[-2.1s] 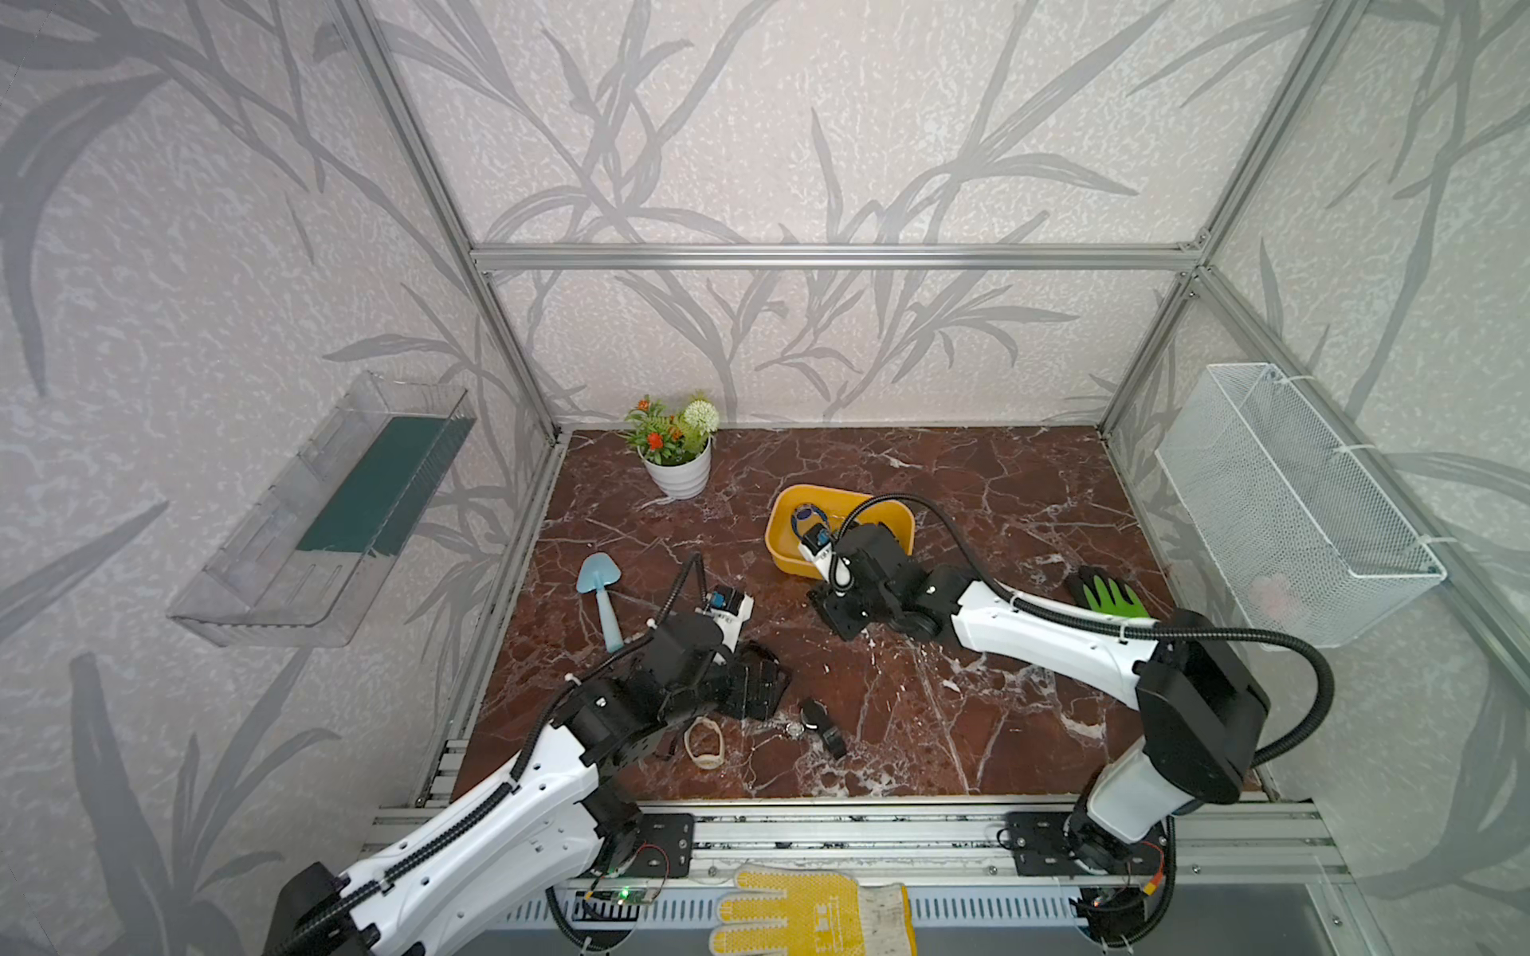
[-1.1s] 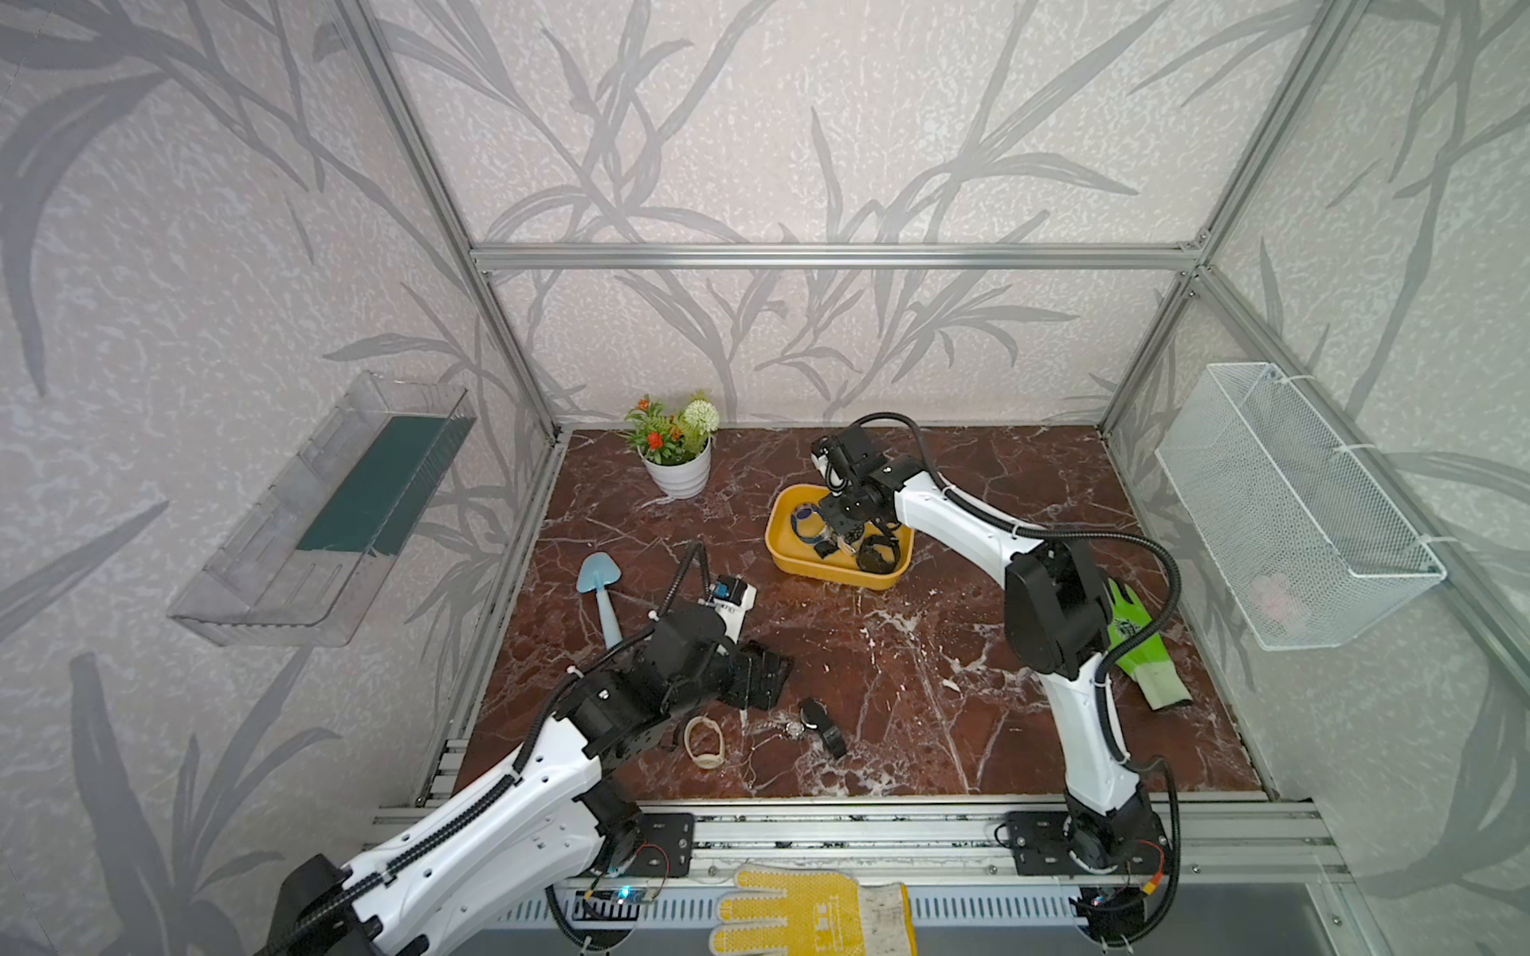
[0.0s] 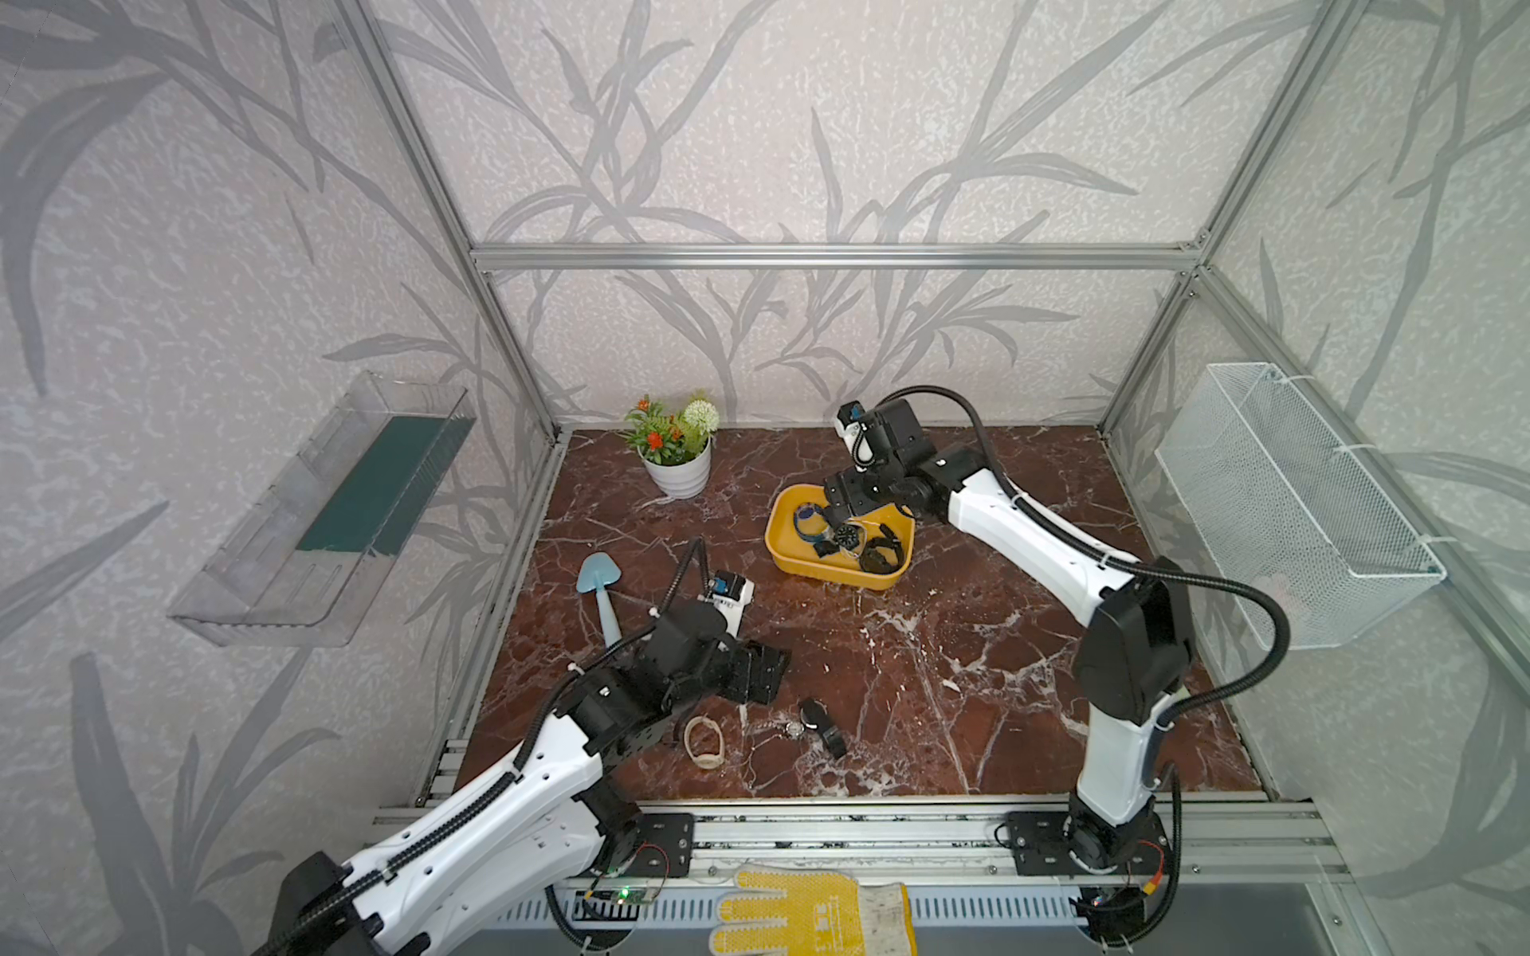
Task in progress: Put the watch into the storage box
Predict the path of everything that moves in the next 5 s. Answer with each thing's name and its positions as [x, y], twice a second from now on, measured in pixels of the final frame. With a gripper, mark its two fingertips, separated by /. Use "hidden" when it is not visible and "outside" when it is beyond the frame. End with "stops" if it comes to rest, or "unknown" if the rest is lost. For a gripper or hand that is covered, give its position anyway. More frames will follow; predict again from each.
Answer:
black strap watch: [822, 727] [822, 727] [822, 727] [822, 727] hidden hidden hidden [834, 686] [851, 629] [830, 554] [813, 552]
left gripper: [789, 652]/[774, 703] [789, 652]/[774, 703] [785, 676]/[768, 727] [779, 705]/[760, 758] [778, 708]/[759, 761] [777, 710]/[758, 762] [779, 709]/[760, 761] [789, 706]/[768, 756] [808, 691]/[784, 739] [806, 674]/[787, 724] [803, 669]/[787, 717]
right gripper: [827, 485]/[841, 519] [856, 588]/[873, 631] [842, 668]/[866, 711] [822, 739]/[851, 779] [816, 737]/[840, 768] [814, 735]/[831, 755] [818, 727]/[832, 744] [832, 691]/[844, 709] [851, 624]/[863, 643] [834, 540]/[844, 559] [815, 533]/[825, 550]

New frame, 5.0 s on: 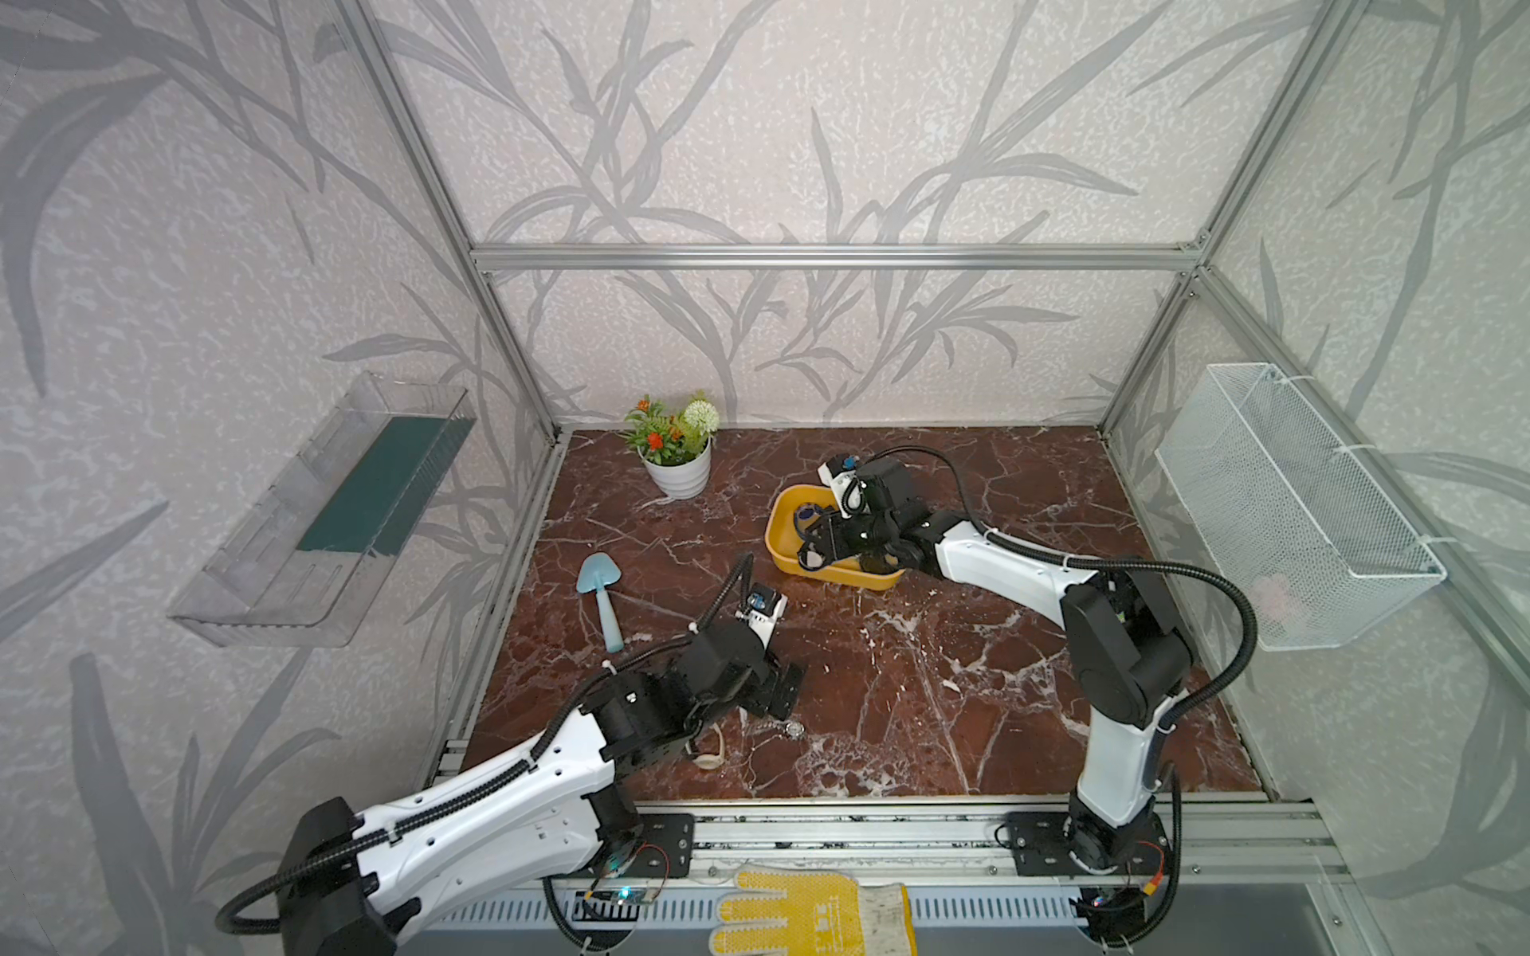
left gripper: [803, 669]/[787, 717] [803, 667]/[787, 714] [802, 667]/[787, 713] [799, 666]/[785, 710] [791, 661]/[777, 704] [778, 658]/[765, 698] [769, 654]/[757, 689] [770, 655]/[758, 686] [767, 658]/[755, 686] [766, 661]/[754, 684] [769, 660]/[757, 673]
right gripper: [815, 533]/[825, 550] [806, 509]/[816, 526] [809, 518]/[818, 535] [811, 513]/[825, 539] [823, 507]/[836, 547] [836, 602]/[857, 643] [838, 662]/[864, 703] [834, 676]/[862, 717] [827, 696]/[858, 736] stops

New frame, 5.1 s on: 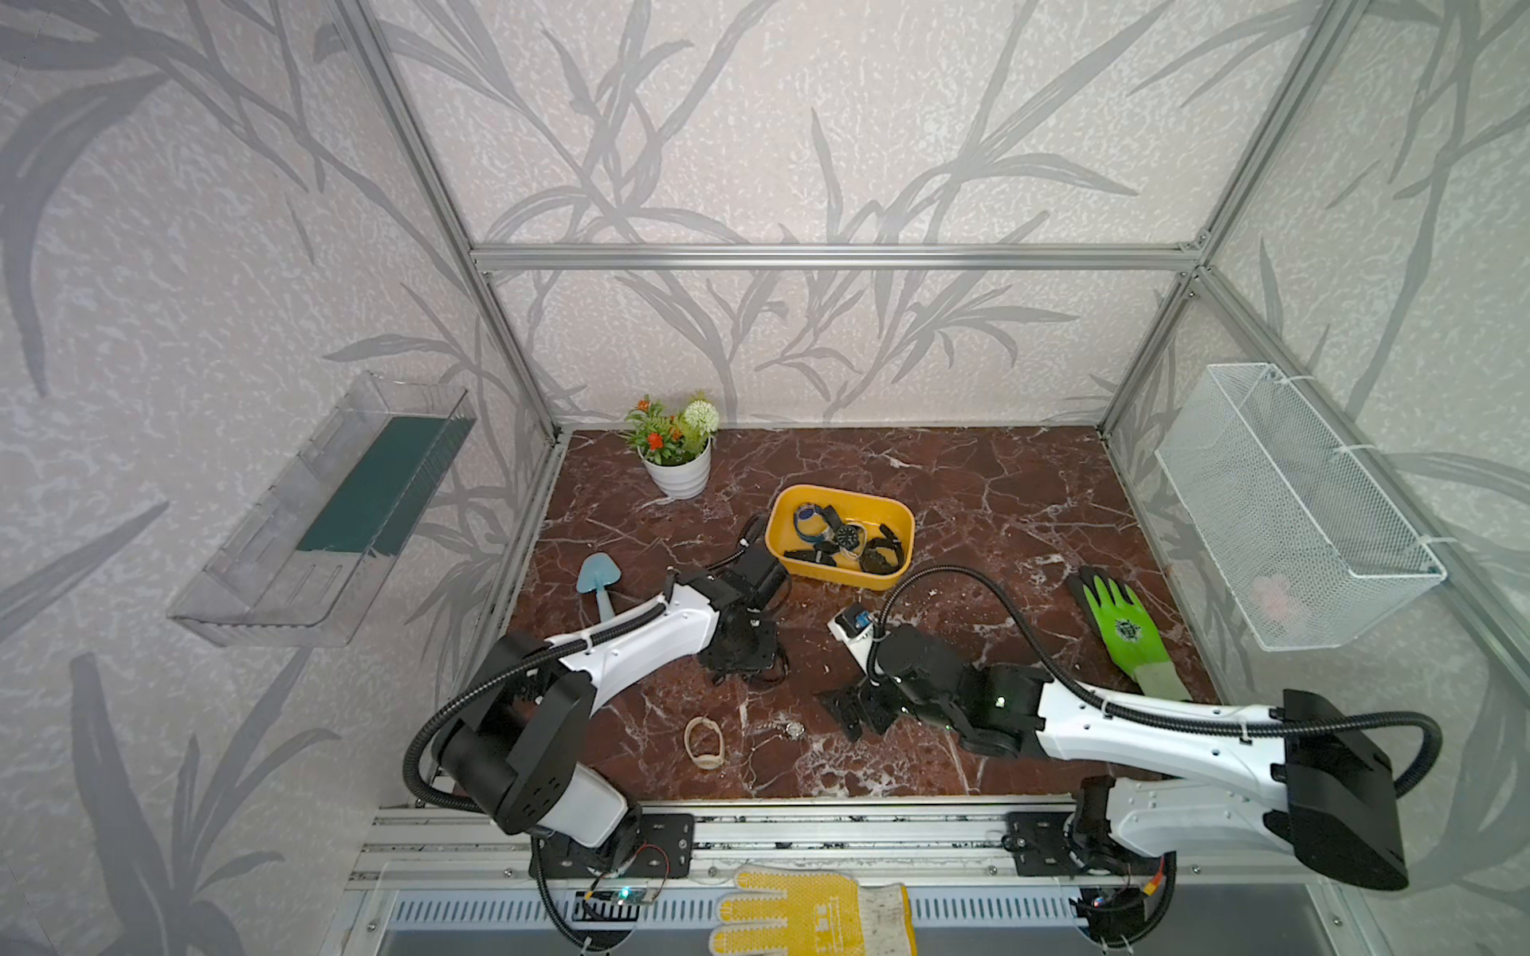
dark round-band watch: [765, 662] [806, 590] [858, 507] [853, 521] stops
left gripper: [770, 660]/[758, 669] [810, 586]/[799, 595] [858, 504]/[846, 514] [861, 518]/[843, 528] [859, 502]/[840, 528] [821, 516]/[814, 564] [751, 627]/[746, 672] [712, 699]/[702, 737] [707, 718]/[692, 749] [710, 724]/[693, 750] [715, 726]/[702, 741]
right gripper: [822, 698]/[853, 739] [834, 688]/[863, 731] [868, 676]/[887, 722] [872, 669]/[890, 714] [874, 662]/[892, 707] [865, 661]/[886, 705] [844, 670]/[868, 712] [827, 678]/[856, 719] [817, 688]/[850, 728] [808, 700]/[844, 739] [808, 698]/[844, 736]

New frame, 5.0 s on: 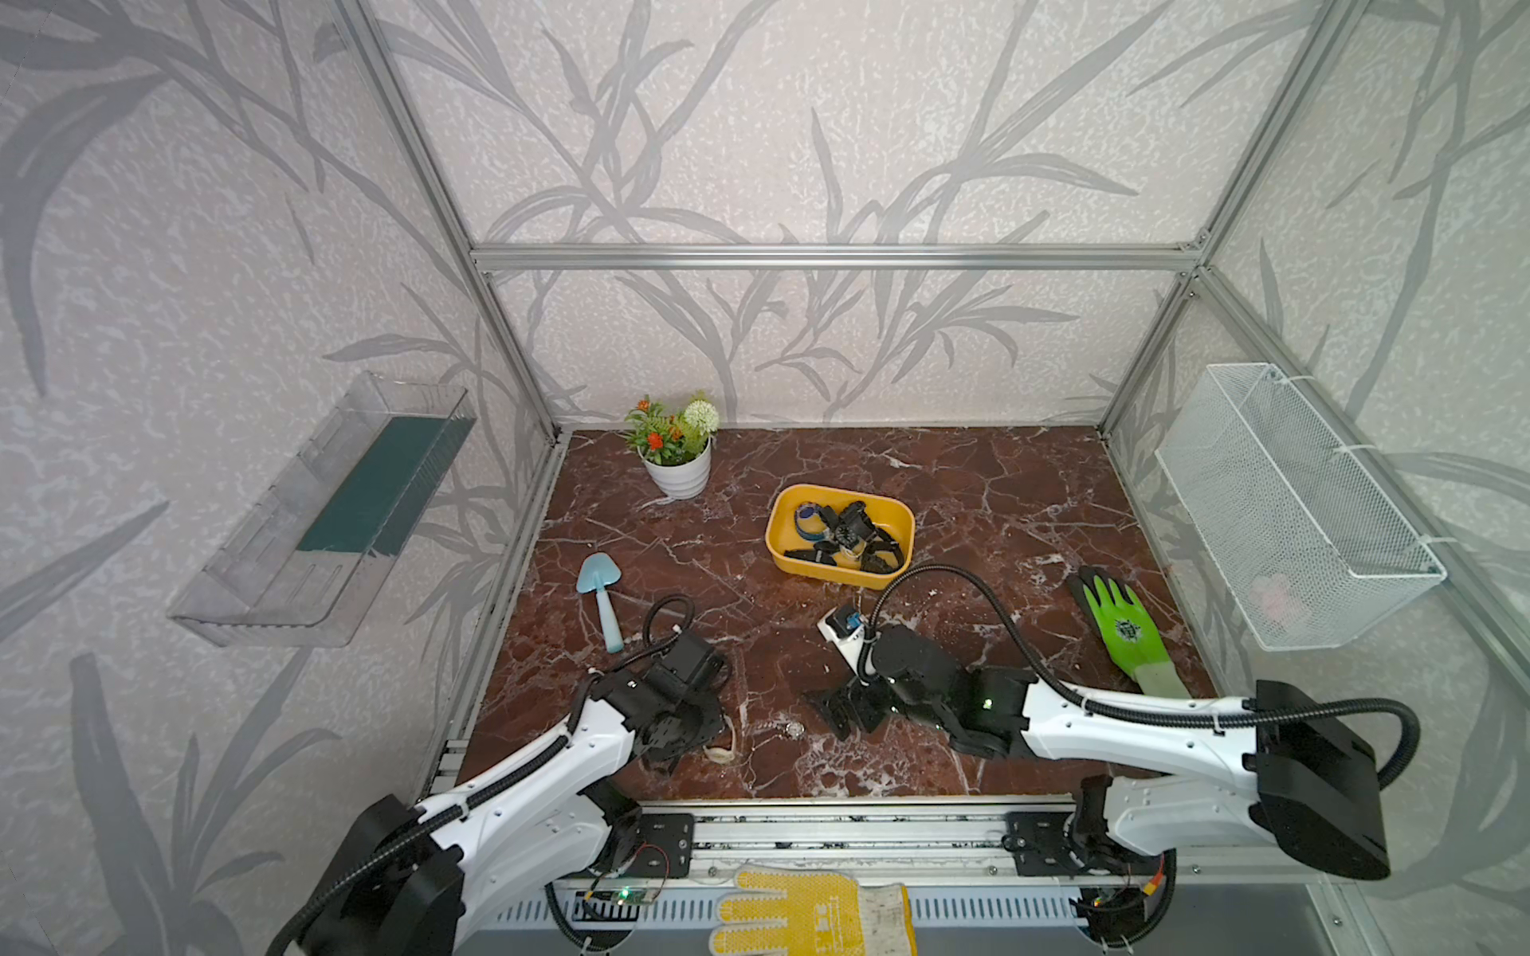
beige watch: [717, 739] [724, 727] [768, 633] [827, 555] [861, 534] [869, 538] [876, 541] stops
left gripper: [715, 727]/[703, 741] [722, 712]/[712, 727] [772, 616]/[762, 630] [833, 539]/[822, 551] [864, 520]/[852, 532] [859, 513]/[849, 536] [852, 503]/[843, 539] [845, 494]/[838, 542] [762, 618]/[757, 666] [752, 678]/[745, 725] [775, 701]/[763, 743]
right gripper: [808, 698]/[844, 736] [808, 695]/[844, 734] [823, 680]/[854, 722] [846, 662]/[870, 707] [867, 637]/[883, 684] [873, 626]/[889, 674] [878, 618]/[893, 665] [884, 611]/[898, 656] [861, 623]/[876, 668] [834, 645]/[856, 686] [834, 645]/[856, 685]

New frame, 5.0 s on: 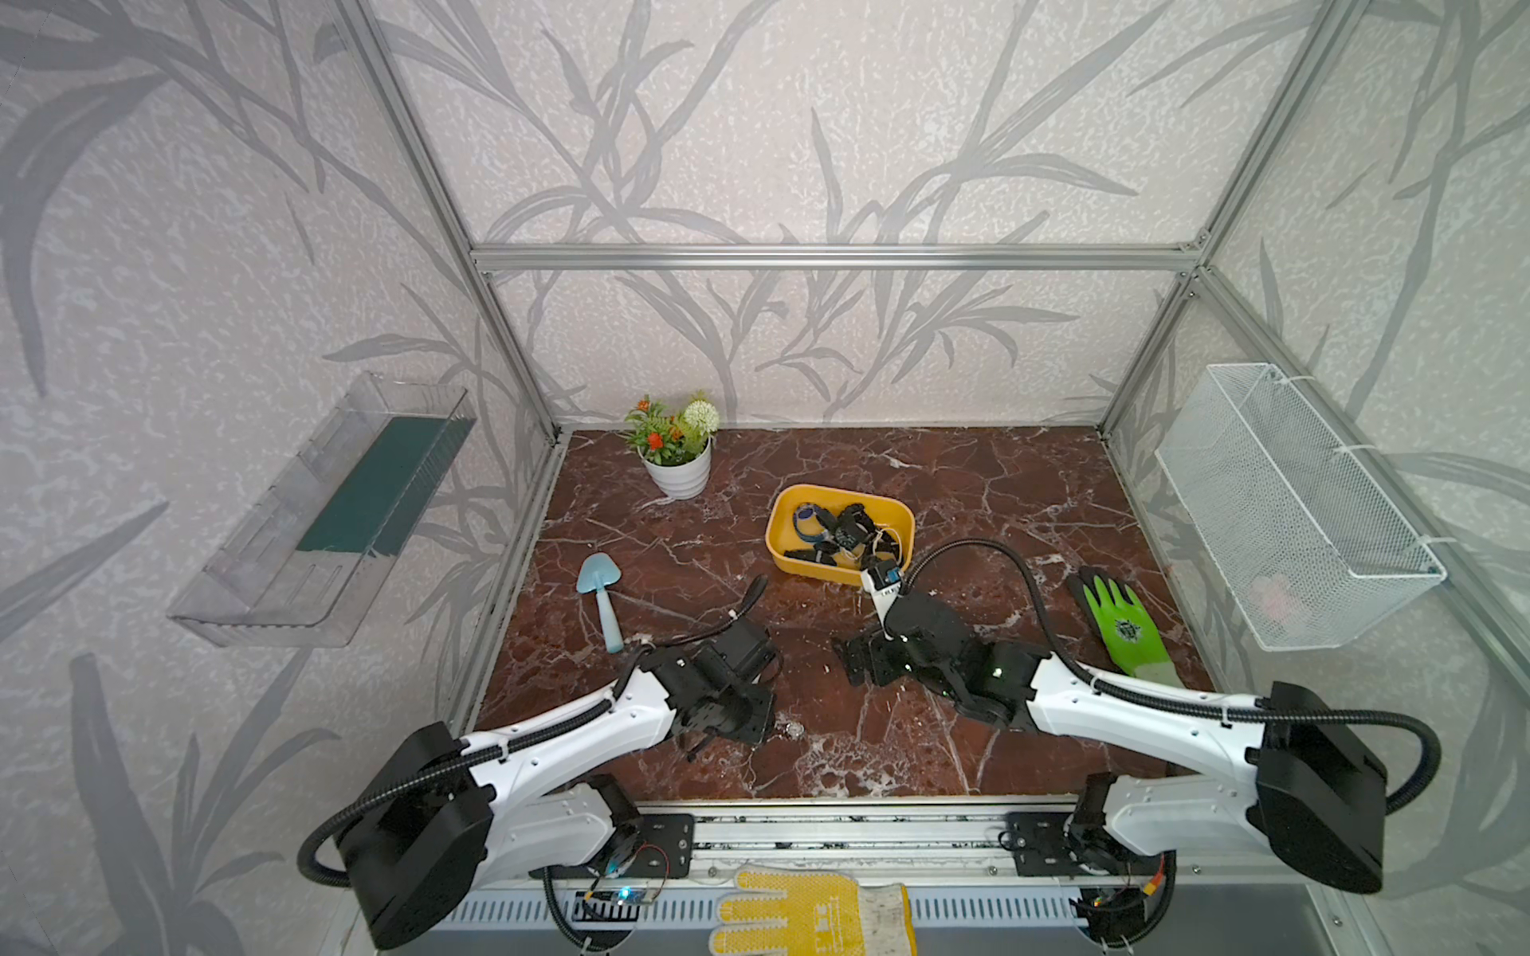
small silver watch: [791, 727] [794, 725] [796, 724] [812, 706] [815, 693] [813, 688] [808, 686] [808, 686] [808, 686] hidden hidden
left gripper: [774, 700]/[763, 743] [783, 706]/[770, 741] [791, 712]/[777, 739] [807, 698]/[793, 725] [820, 684]/[806, 712] [820, 674]/[806, 703] [822, 655]/[808, 686] [811, 673]/[797, 704] [783, 657]/[775, 702] [758, 657]/[752, 710] [747, 673]/[740, 725]
right gripper: [834, 643]/[856, 684] [837, 672]/[864, 712] [839, 700]/[873, 741] [839, 700]/[873, 741] [841, 698]/[873, 741] [841, 695]/[873, 739] [841, 691]/[870, 734] [841, 691]/[870, 734] [828, 677]/[853, 716] [809, 674]/[833, 708] [795, 683]/[819, 712]

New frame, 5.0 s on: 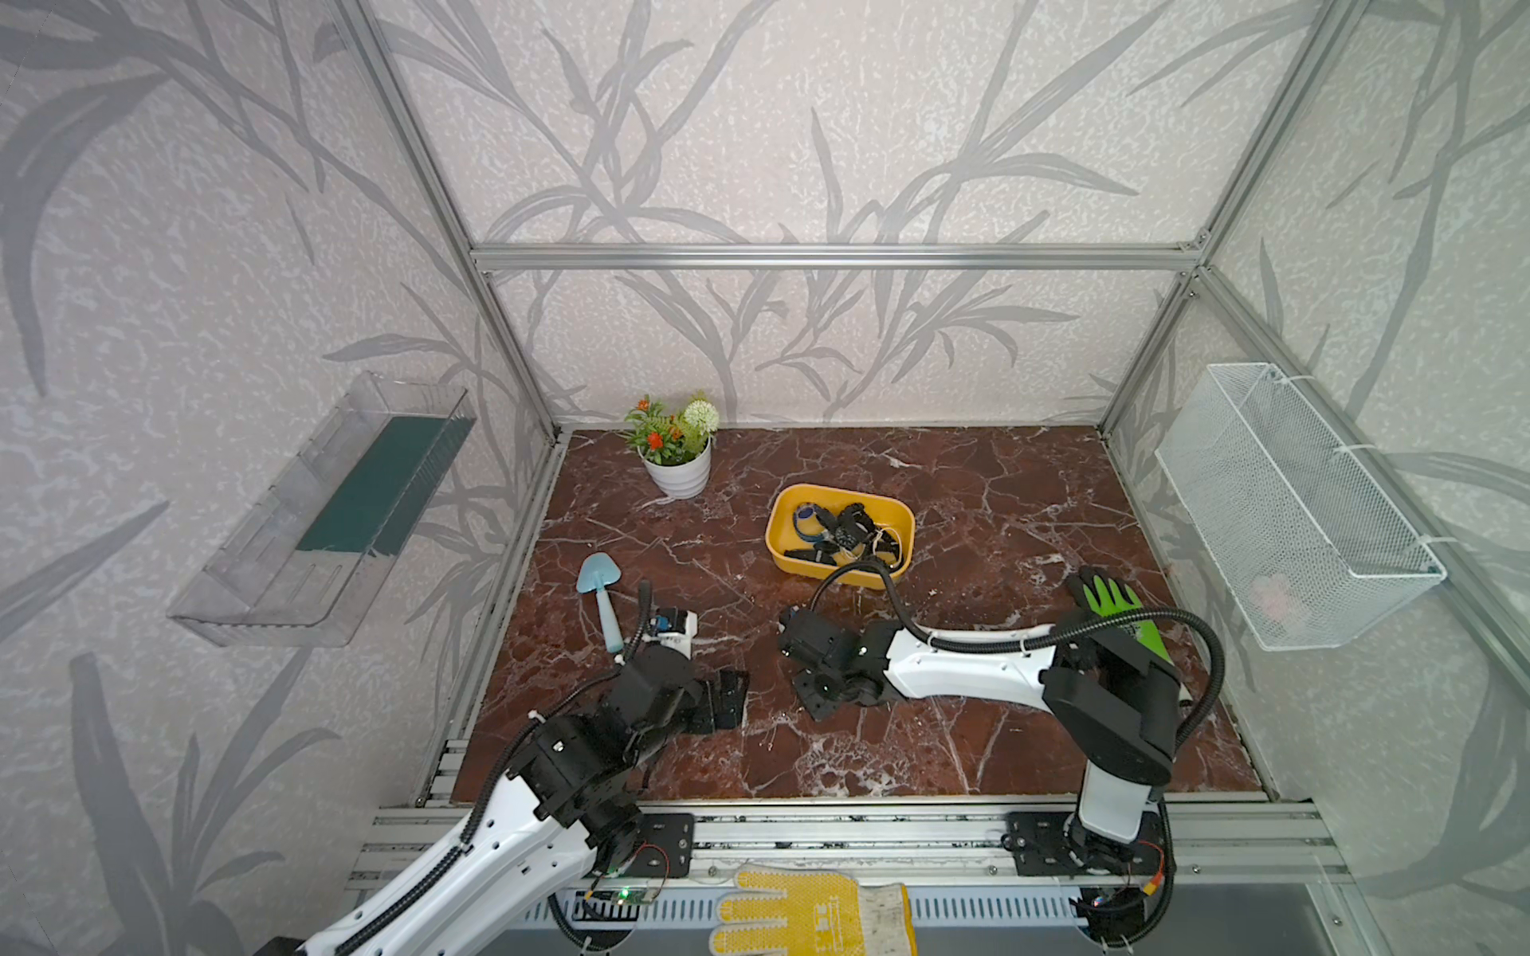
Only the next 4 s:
left gripper: [746, 674]/[739, 727] [748, 674]/[741, 727] [753, 672]/[746, 723] [759, 665]/[751, 716] [763, 654]/[756, 706] [754, 629]/[750, 679] [672, 614]/[680, 641] [559, 625]/[586, 616] [573, 581]/[597, 576]
right gripper: [794, 684]/[818, 712] [794, 686]/[808, 703] [805, 627]/[817, 644] [816, 573]/[828, 589] [824, 539]/[836, 554] [844, 516]/[863, 547] [945, 530]/[952, 569] [980, 575]/[987, 607] [976, 578]/[984, 607]

